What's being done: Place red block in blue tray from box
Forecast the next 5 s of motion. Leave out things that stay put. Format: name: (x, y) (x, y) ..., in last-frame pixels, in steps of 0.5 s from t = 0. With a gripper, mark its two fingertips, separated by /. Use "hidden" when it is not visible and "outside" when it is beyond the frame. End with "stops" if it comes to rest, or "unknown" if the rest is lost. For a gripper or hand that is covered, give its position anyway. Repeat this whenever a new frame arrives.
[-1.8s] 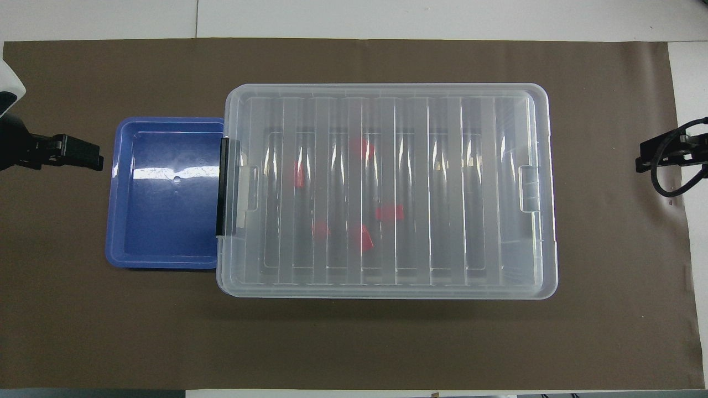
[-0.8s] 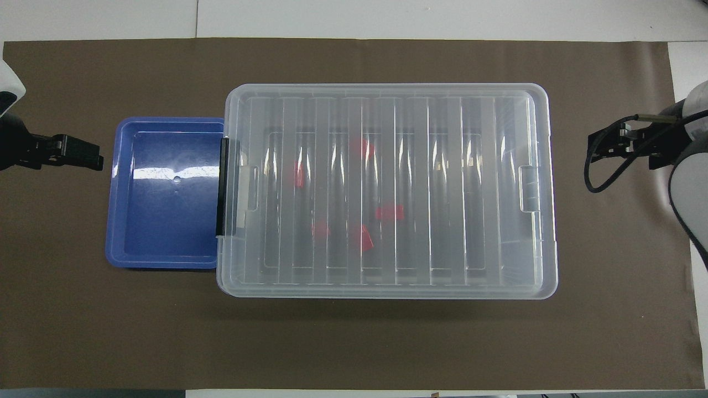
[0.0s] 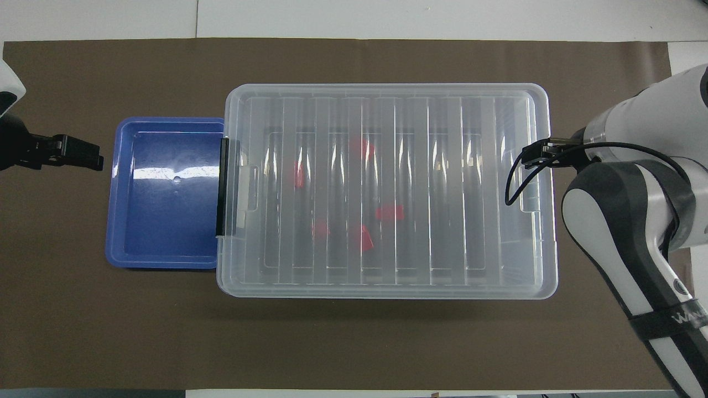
clear plastic lid: (387, 190) (389, 190) (417, 191) (426, 191) (446, 191) (469, 191) (481, 192) (482, 192) (483, 192) (485, 192) (489, 192)
robot's left gripper: (93, 161)/(34, 160) (93, 161)/(34, 160) (93, 161)/(34, 160) (93, 161)/(34, 160) (93, 163)/(34, 163) (100, 166)/(41, 165) (177, 174)/(122, 168) (253, 183)/(201, 176) (289, 178)/(244, 173) (294, 178)/(260, 175) (299, 182)/(267, 180)
robot's right gripper: (578, 168)/(530, 162) (573, 171)/(527, 166) (598, 170)/(552, 168) (621, 168)/(574, 168) (640, 166)/(593, 169) (666, 168)/(619, 174) (678, 170)/(631, 176) (678, 170)/(631, 176) (678, 160)/(631, 170) (679, 156)/(633, 169) (683, 153)/(637, 168)

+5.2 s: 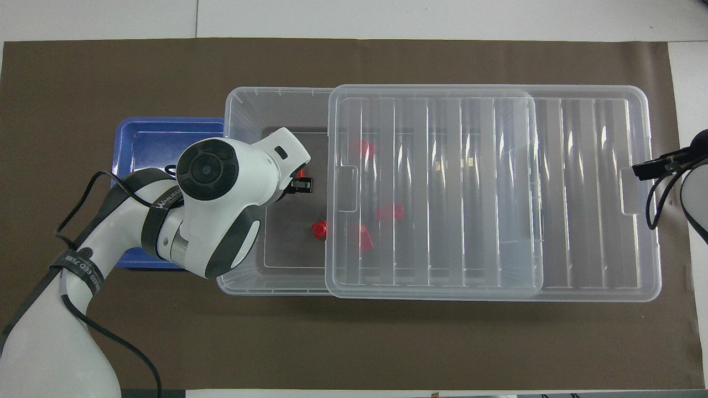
clear plastic lid: (491, 192) (497, 192) (497, 192) (497, 192) (497, 192) (497, 192) (497, 192) (497, 192) (491, 192) (474, 191) (455, 189)
red block: (295, 175) hidden hidden hidden hidden (266, 168) (200, 162) (163, 169) (161, 174) (171, 173) (171, 174)
robot's left gripper: (301, 181)/(269, 179) (307, 183)/(277, 181) (311, 183)/(282, 181) (305, 180)/(288, 179) (300, 176)/(286, 175) (278, 179)/(261, 178) (212, 175)/(194, 177) (161, 178)/(145, 179) (166, 181)/(152, 181) (176, 180)/(158, 180) (173, 180)/(132, 178)
robot's right gripper: (685, 153)/(639, 168) (691, 153)/(645, 169) (692, 151)/(646, 167) (694, 146)/(646, 162) (693, 162)/(640, 170) (698, 165)/(664, 171) outside (678, 184)/(678, 184) (656, 181)/(656, 181) (641, 179)/(641, 179) (621, 176)/(620, 176)

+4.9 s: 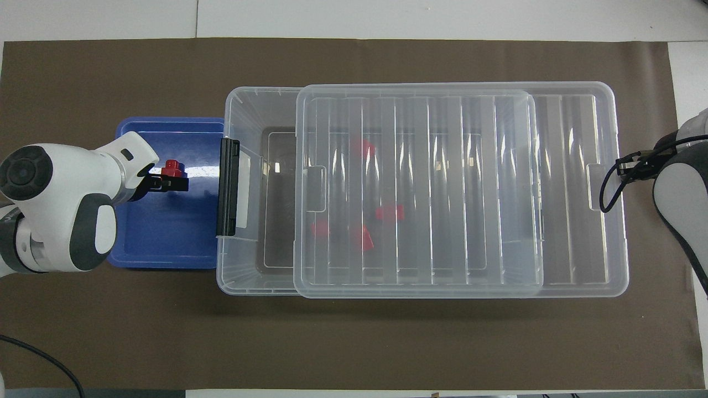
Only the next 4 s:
clear plastic lid: (459, 189) (441, 189) (421, 189) (403, 190) (396, 190) stops
robot's left gripper: (179, 181)/(139, 179) (139, 168)/(90, 166) (98, 153)/(39, 151) (91, 165)/(32, 164) stops
robot's right gripper: (625, 176)/(624, 176) (606, 175)/(606, 175) (586, 175)/(585, 175) (564, 176)/(563, 176) (563, 177)/(563, 176) (578, 175)/(577, 175) (639, 179)/(600, 175) outside/(659, 171) (706, 169)/(644, 166)

